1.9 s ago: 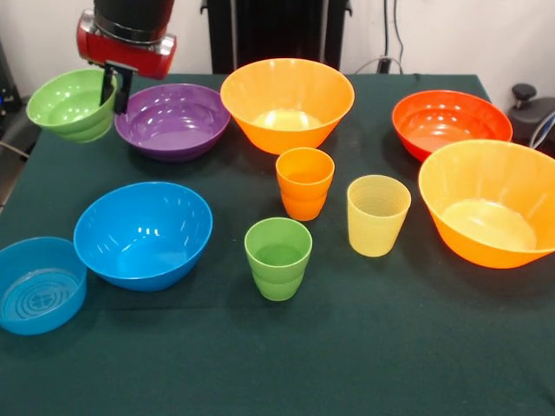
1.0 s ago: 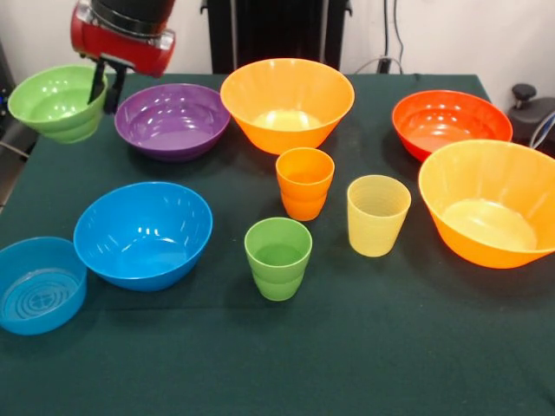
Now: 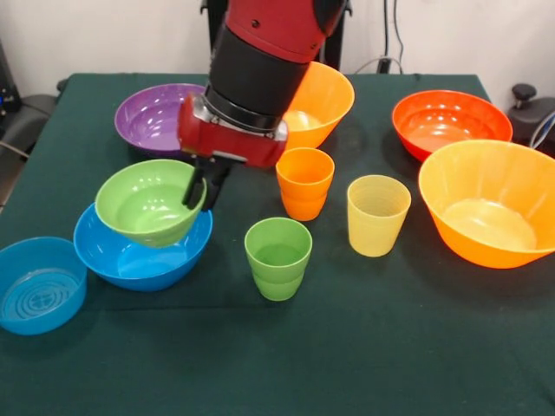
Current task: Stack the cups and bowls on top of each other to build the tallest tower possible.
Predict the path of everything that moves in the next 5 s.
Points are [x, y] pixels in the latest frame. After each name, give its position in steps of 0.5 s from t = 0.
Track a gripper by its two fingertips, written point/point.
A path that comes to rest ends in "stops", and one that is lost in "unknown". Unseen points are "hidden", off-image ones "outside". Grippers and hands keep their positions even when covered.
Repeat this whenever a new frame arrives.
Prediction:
green bowl: [151, 202] [170, 201] [159, 191] [147, 186] [147, 188] [178, 189] [201, 188] [215, 188] [235, 188] [256, 188] [270, 188]
gripper: [188, 198]/[188, 198] [217, 205]/[217, 205] [207, 196]/[207, 196] [192, 190]/[192, 190] [192, 194]/[192, 194] [217, 196]/[217, 196] [239, 196]/[239, 196] [253, 196]/[253, 196] [271, 198]/[271, 198] [291, 200]/[291, 200] [305, 202]/[305, 202]

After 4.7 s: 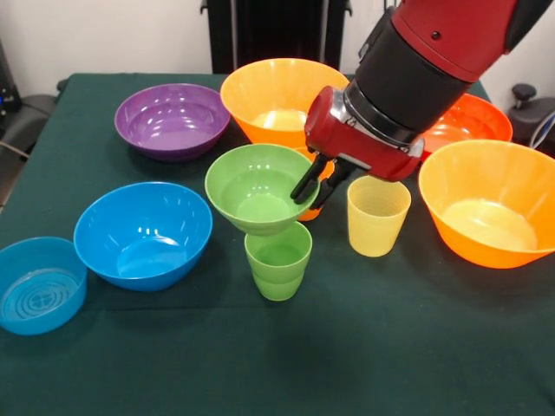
green bowl: [263, 188] [275, 188] [269, 181] [264, 178] [263, 178] [263, 179] [264, 182] [264, 186] [270, 196] [281, 208] [281, 202]
gripper: [297, 201]/[297, 201] [310, 202]/[310, 202] [309, 194]/[309, 194] [300, 190]/[300, 190] [300, 190]/[300, 190] [299, 191]/[299, 191] [300, 194]/[300, 194] [299, 196]/[299, 196] [304, 206]/[304, 206] [316, 222]/[316, 222] [319, 216]/[319, 216]

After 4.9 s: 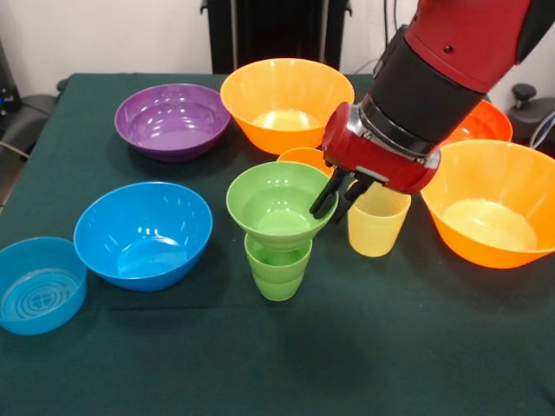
green bowl: [283, 205] [275, 186] [258, 180] [256, 198] [254, 216] [259, 226] [260, 227] [261, 225] [260, 221] [257, 214] [260, 207]
gripper: [318, 218]/[318, 218] [315, 199]/[315, 199] [298, 187]/[298, 187] [285, 203]/[285, 203] [291, 221]/[291, 221] [297, 236]/[297, 236] [298, 236]/[298, 236] [299, 234]/[299, 234] [298, 231]/[298, 231] [292, 222]/[292, 222] [293, 215]/[293, 215]

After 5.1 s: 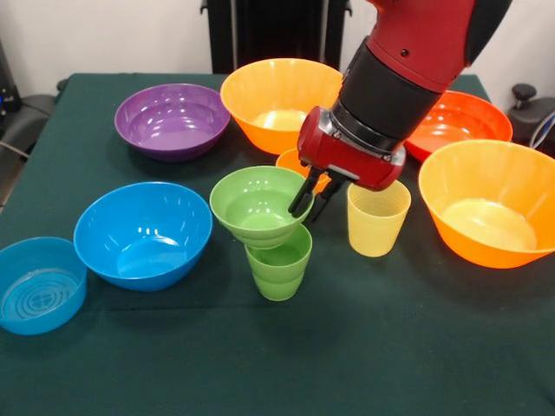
green bowl: [262, 206] [270, 201] [271, 200] [255, 199] [232, 198] [233, 198] [246, 200] [252, 202] stops
gripper: [294, 214]/[294, 214] [301, 210]/[301, 210] [305, 205]/[305, 205] [295, 207]/[295, 207] [265, 206]/[265, 206] [264, 206]/[264, 206] [277, 208]/[277, 208] [285, 209]/[285, 209] stops

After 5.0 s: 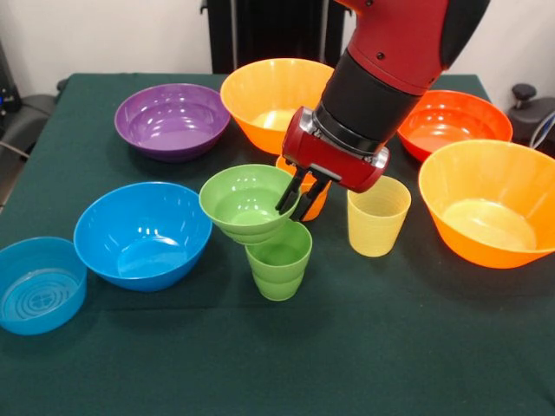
green bowl: [250, 203] [251, 203] [261, 204] [271, 210] [283, 232] [285, 244] [281, 241] [275, 226] [274, 222] [287, 237] [285, 236]
green cup: [278, 258] [278, 258] [278, 258] [282, 263] [283, 267] [284, 270] [283, 271] [280, 268] [280, 265] [284, 271] [284, 271]
gripper: [283, 211]/[283, 211] [283, 211]/[283, 211] [291, 212]/[291, 212] [302, 215]/[302, 215] [316, 237]/[316, 237] [319, 256]/[319, 256] [317, 255]/[317, 255] [309, 240]/[309, 240] [304, 228]/[304, 228] [320, 236]/[287, 220] [321, 237]/[287, 221]

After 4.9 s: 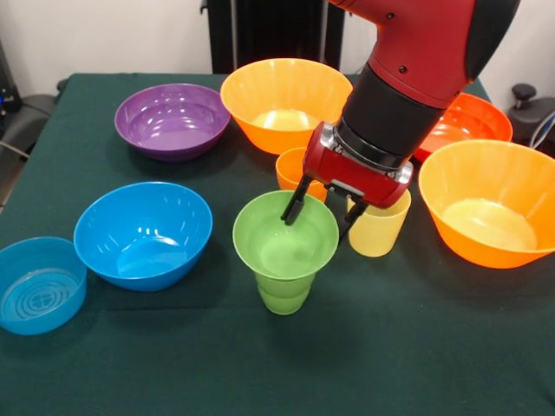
gripper: [321, 236]/[287, 220] [320, 238]/[287, 222] [312, 207]/[277, 190] [280, 147]/[245, 130] [260, 133]/[226, 116] [274, 139]/[240, 124] [271, 112]/[240, 99] [264, 87]/[237, 75] [272, 90]/[245, 78] [262, 105]/[235, 95] [255, 113]/[228, 105]

